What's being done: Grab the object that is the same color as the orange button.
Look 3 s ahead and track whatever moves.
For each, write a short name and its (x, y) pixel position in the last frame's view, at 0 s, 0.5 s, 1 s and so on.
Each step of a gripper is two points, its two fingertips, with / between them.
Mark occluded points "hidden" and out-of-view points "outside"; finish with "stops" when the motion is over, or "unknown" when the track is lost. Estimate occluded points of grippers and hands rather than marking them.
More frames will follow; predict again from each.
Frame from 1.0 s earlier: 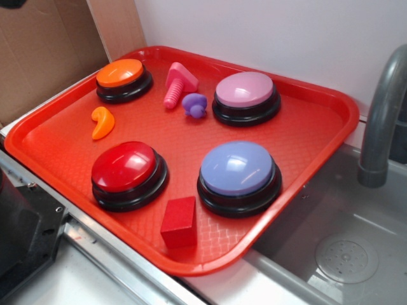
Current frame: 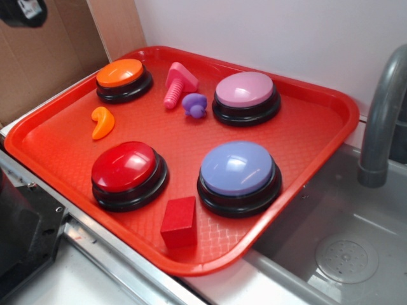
curved orange plastic toy: (103, 123) (103, 123) (103, 123) (101, 123) (100, 123) (98, 121) (90, 113)
robot's right gripper: outside/(34, 19) (14, 51)/(60, 48) (43, 89)/(89, 86) (69, 118)/(113, 116) (87, 130)/(125, 124) (97, 130)/(119, 125) (92, 127)/(114, 122)

